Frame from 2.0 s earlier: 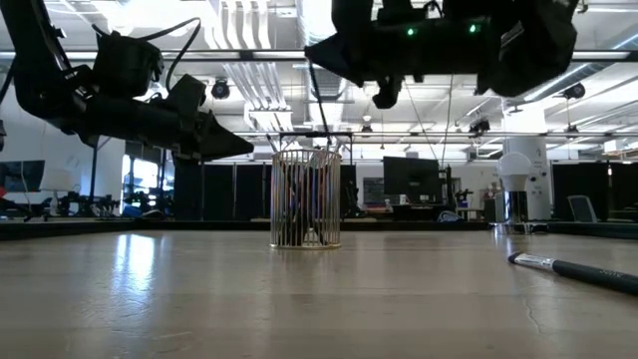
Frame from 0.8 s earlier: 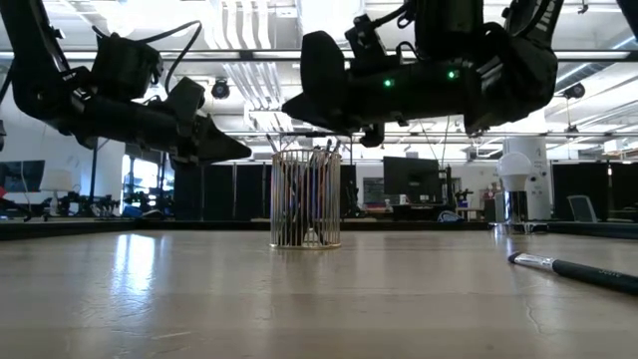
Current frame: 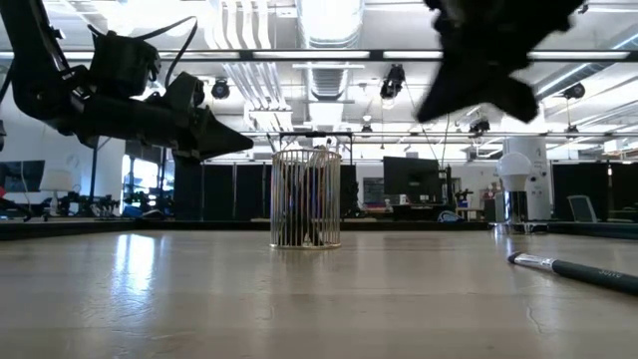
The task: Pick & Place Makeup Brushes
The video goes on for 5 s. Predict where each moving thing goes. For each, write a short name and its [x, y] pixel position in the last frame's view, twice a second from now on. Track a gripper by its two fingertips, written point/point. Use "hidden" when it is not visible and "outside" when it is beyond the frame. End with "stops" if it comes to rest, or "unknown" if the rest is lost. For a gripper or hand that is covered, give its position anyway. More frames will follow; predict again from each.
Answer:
black brush with silver ferrule: [586, 273] [586, 273] [586, 273] [583, 273] [577, 273] [515, 220] [437, 153] [360, 86] [325, 105] [299, 145] [298, 171]
robot's left gripper: [249, 143]/[249, 143] [248, 143]/[248, 143] [245, 152]/[245, 152] [244, 152]/[244, 152] [242, 154]/[242, 154] [242, 154]/[242, 154] [239, 156]/[239, 156] [241, 152]/[241, 152] [243, 145]/[243, 145] [242, 148]/[242, 148] [243, 151]/[243, 151]
robot's right gripper: [417, 120]/[418, 120] [569, 194]/[576, 196] [506, 247]/[541, 256] [492, 258]/[507, 262] [482, 271]/[495, 274] [468, 260]/[469, 260] [404, 145]/[404, 145] [339, 34]/[339, 34] [322, 49]/[322, 49] [289, 97]/[289, 98] [292, 119]/[293, 119]

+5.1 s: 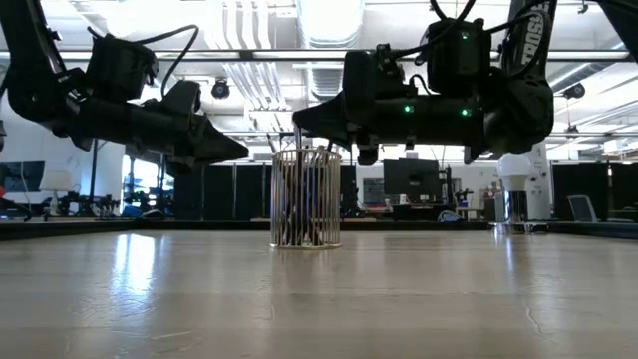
black brush with silver ferrule: [299, 177] [301, 194] stops
medium black makeup brush: hidden hidden hidden hidden hidden hidden [279, 229] [293, 185] [310, 99] [322, 60] [330, 45]
robot's left gripper: [244, 150]/[244, 150] [253, 150]/[253, 150] [263, 161]/[263, 161] [296, 177]/[297, 176] [300, 211]/[308, 210] [294, 224]/[302, 223] [293, 224]/[293, 224] [297, 181]/[297, 181] [301, 76]/[301, 75] [320, 19]/[320, 19] [321, 16]/[321, 16]
robot's right gripper: [293, 119]/[294, 121] [295, 109]/[301, 117] [342, 97]/[342, 98] [402, 118]/[402, 118] [417, 123]/[417, 123] [416, 120]/[416, 120] [416, 121]/[416, 121] [419, 127]/[419, 127] [403, 101]/[403, 102] [347, 27]/[348, 42] [320, 27]/[321, 35]

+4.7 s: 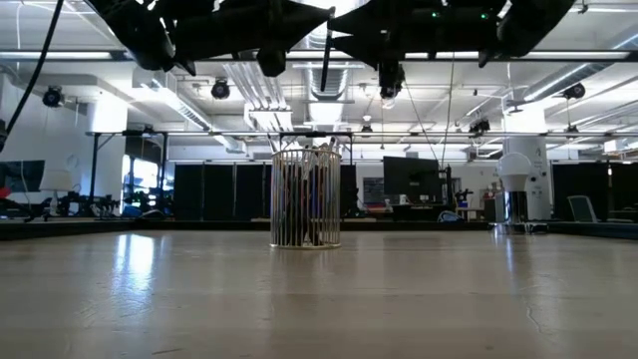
medium black makeup brush: [328, 48] [332, 42] [316, 57] [304, 136] [313, 156] [320, 189] stops
robot's left gripper: [321, 17]/[321, 17] [320, 18]/[320, 18] [275, 42]/[274, 34] [260, 69]/[259, 62] [260, 72]/[259, 65] [260, 72]/[259, 65] [257, 96]/[257, 89] [241, 106]/[241, 106] [237, 110]/[237, 110] stops
robot's right gripper: [328, 27]/[330, 42] [323, 26]/[323, 27] [305, 26]/[305, 27] [291, 110]/[291, 110] [298, 125]/[300, 127] [298, 125]/[301, 130] [326, 119]/[332, 128] [494, 141]/[494, 141] outside outside outside

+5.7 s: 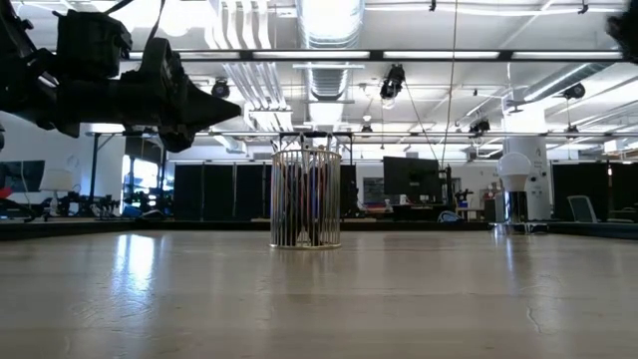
large fluffy makeup brush: hidden [443, 88] [414, 105] [365, 133] [317, 161] [304, 182] [302, 185] [298, 188] stops
robot's left gripper: [237, 110]/[237, 110] [237, 111]/[237, 111] [237, 112]/[237, 112] [237, 113]/[237, 113] [237, 118]/[237, 118] [236, 115]/[236, 115] [227, 108]/[227, 108] [219, 108]/[219, 108] [211, 105]/[211, 105] [191, 112]/[191, 112] [178, 107]/[178, 107]
robot's right gripper: outside [491, 85]/[490, 86] [346, 11]/[346, 12] [298, 79]/[298, 80] [292, 116]/[293, 118] [299, 96]/[302, 108] [301, 87]/[301, 88] [285, 118]/[285, 118] [319, 104]/[318, 104] [406, 84]/[406, 84] [467, 86]/[467, 86]

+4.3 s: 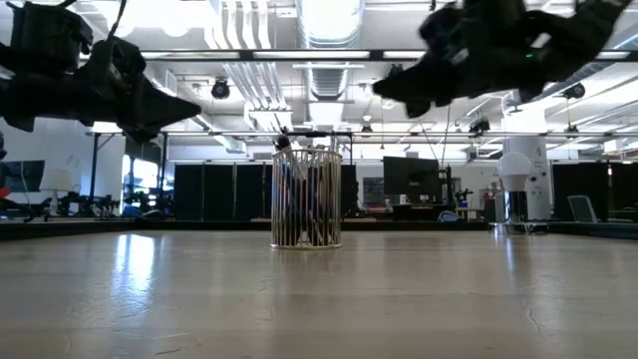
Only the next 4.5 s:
robot's left gripper: [198, 105]/[198, 105] [181, 106]/[181, 106] [170, 112]/[170, 112] stops
robot's right gripper: [369, 91]/[369, 91] [450, 76]/[450, 76] [480, 93]/[480, 94] [497, 98]/[496, 98] [495, 104]/[495, 104] stops

